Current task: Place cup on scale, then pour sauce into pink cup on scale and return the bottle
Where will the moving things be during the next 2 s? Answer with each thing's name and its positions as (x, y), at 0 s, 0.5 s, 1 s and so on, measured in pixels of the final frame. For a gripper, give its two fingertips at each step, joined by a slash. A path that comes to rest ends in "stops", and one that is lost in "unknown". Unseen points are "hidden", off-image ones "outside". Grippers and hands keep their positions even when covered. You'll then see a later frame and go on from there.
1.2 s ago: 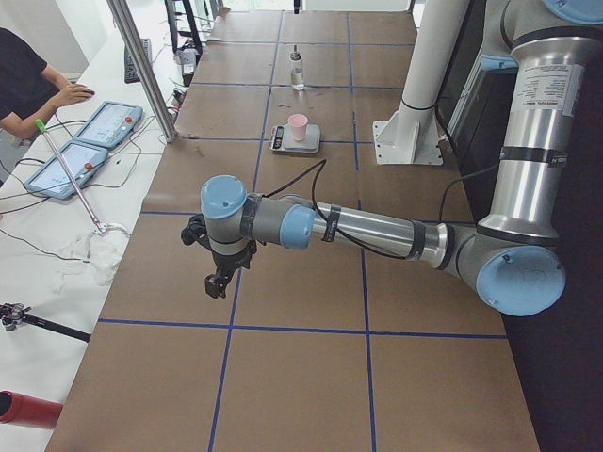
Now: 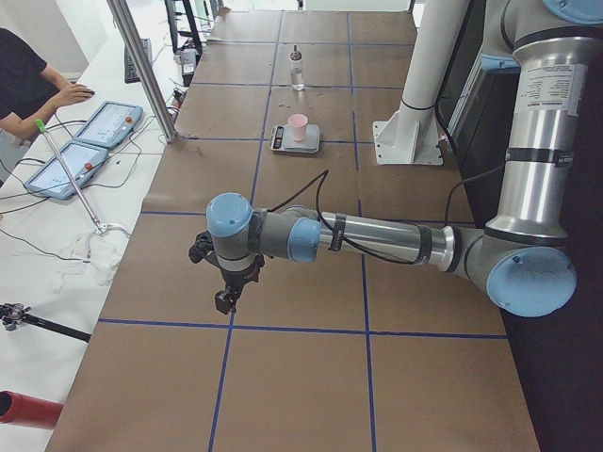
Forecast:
robot's left gripper: (233, 309)/(254, 282) (240, 324)/(260, 294) (241, 330)/(260, 299) stops

